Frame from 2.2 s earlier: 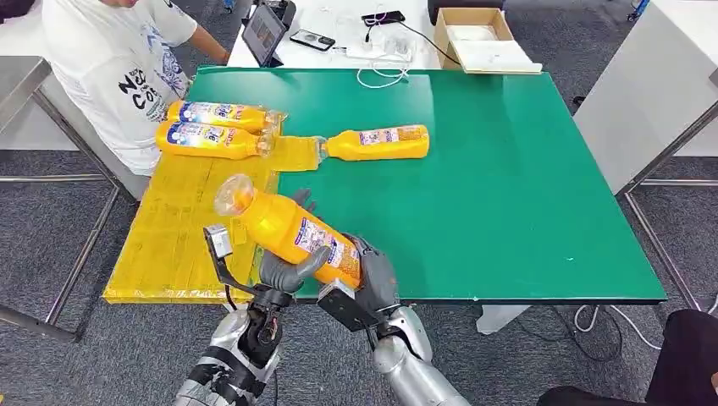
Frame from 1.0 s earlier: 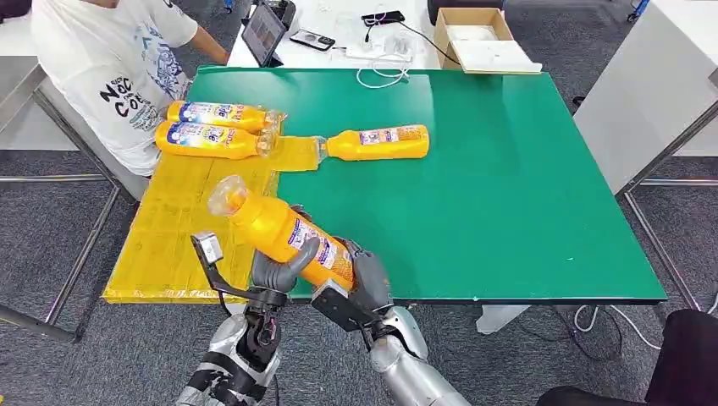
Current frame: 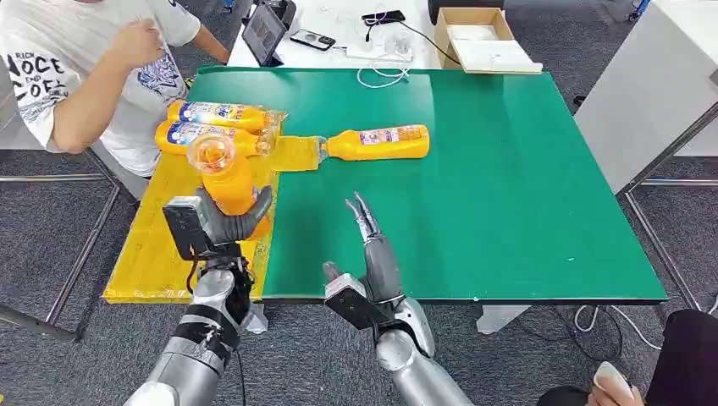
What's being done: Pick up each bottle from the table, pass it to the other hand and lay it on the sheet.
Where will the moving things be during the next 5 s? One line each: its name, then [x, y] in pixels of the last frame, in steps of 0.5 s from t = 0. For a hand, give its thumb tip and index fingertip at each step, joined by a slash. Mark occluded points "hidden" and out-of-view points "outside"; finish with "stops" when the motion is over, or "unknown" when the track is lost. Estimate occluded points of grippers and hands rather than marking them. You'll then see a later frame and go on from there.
orange detergent bottle: [232, 186] [211, 202] [205, 213] [212, 225] [218, 232] [222, 233] [220, 232] [220, 232] [220, 232] [221, 222] [202, 177]
orange detergent bottle: [377, 142] [377, 142] [396, 161] [405, 216] [400, 248] [396, 255] [396, 255] [396, 255] [396, 255] [395, 252] [397, 242]
left robot hand: [268, 188]/[228, 177] [241, 213]/[221, 181] [230, 227]/[222, 189] [235, 233]/[231, 198] [244, 227]/[236, 195] [255, 213]/[238, 183] [209, 187]/[148, 162] [217, 197]/[147, 162] [236, 206]/[170, 164] [248, 210]/[185, 167] [257, 216]/[197, 171]
right robot hand: [329, 265]/[356, 193] [359, 258]/[384, 176] [371, 255]/[393, 167] [368, 255]/[387, 169] [363, 255]/[381, 174] [359, 255]/[374, 177] [335, 254]/[365, 186] [367, 240]/[395, 186] [383, 263]/[394, 202] [398, 272]/[398, 209] [416, 275]/[410, 216]
human hand on the left: [151, 22]/[160, 41] [301, 105]/[297, 126] [368, 160]/[359, 182] [370, 218]/[357, 237] [334, 171]/[326, 192] [276, 45]/[282, 74] [151, 8]/[160, 14] [138, 24]/[143, 43] [160, 75]/[164, 98] [172, 155]/[172, 187] [167, 149]/[159, 183]
human hand on the right: [634, 388]/[598, 378] [601, 371]/[572, 364] [584, 367]/[557, 364] [589, 371]/[556, 367] [605, 370]/[569, 364] [625, 367]/[589, 359] outside outside outside outside outside

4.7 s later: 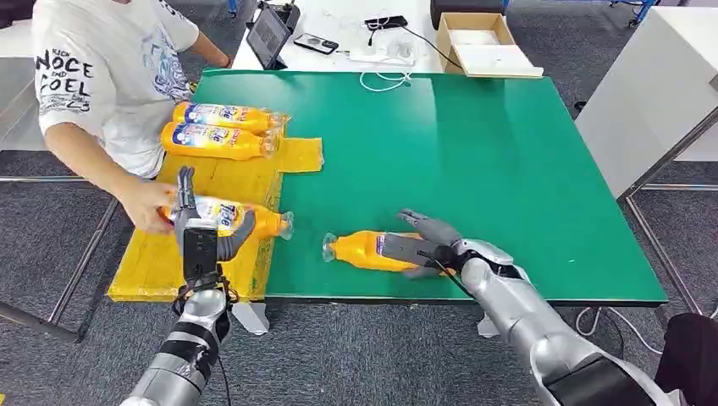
orange detergent bottle: [222, 218] [201, 175] [196, 172] stops
orange detergent bottle: [395, 251] [394, 240] [387, 233] [417, 212] [447, 192] [455, 180] [381, 203] [329, 218] [300, 228] [290, 229] [284, 228]
left robot hand: [251, 211]/[190, 168] [258, 217]/[200, 171] [263, 219]/[205, 172] [282, 225]/[235, 176] [302, 232]/[265, 180] [317, 242]/[293, 184] [320, 261]/[309, 187] [327, 261]/[315, 191] [334, 256]/[320, 193] [325, 243]/[312, 194] [319, 236]/[306, 200]
right robot hand: [405, 274]/[402, 211] [413, 272]/[408, 217] [406, 266]/[403, 221] [421, 250]/[440, 205] [435, 234]/[477, 188] [435, 226]/[490, 179] [376, 248]/[412, 198] [332, 266]/[356, 210] [313, 277]/[330, 217] [307, 276]/[323, 218] [303, 276]/[319, 216]

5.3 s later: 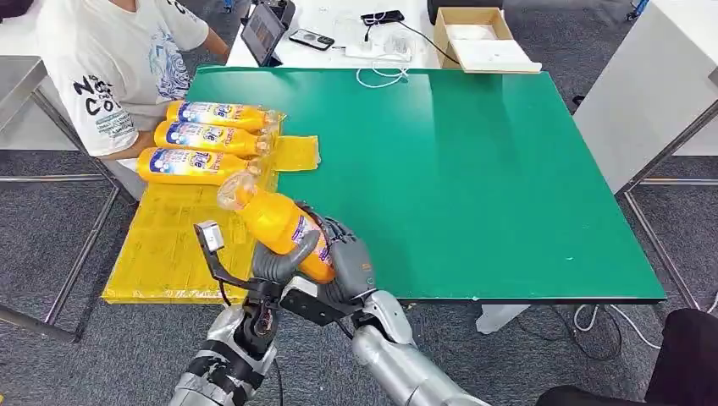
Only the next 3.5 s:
orange detergent bottle: [282, 227] [254, 195] [241, 196] [225, 218] [227, 230] [229, 226] [237, 225] [240, 225]
left robot hand: [316, 233]/[303, 204] [292, 203]/[254, 185] [257, 209]/[252, 168] [247, 233]/[241, 195] [250, 243]/[244, 205] [256, 239]/[249, 198] [282, 235]/[265, 193] [220, 187]/[162, 164]
right robot hand: [301, 276]/[317, 215] [293, 257]/[342, 190] [334, 237]/[367, 166] [356, 237]/[390, 151] [350, 239]/[382, 151] [342, 238]/[368, 157] [340, 234]/[364, 162] [334, 241]/[358, 172]
human hand on the right: outside outside [632, 391]/[599, 380] [609, 380]/[578, 371] [603, 379]/[570, 372] [622, 380]/[582, 371] [651, 378]/[608, 364] outside

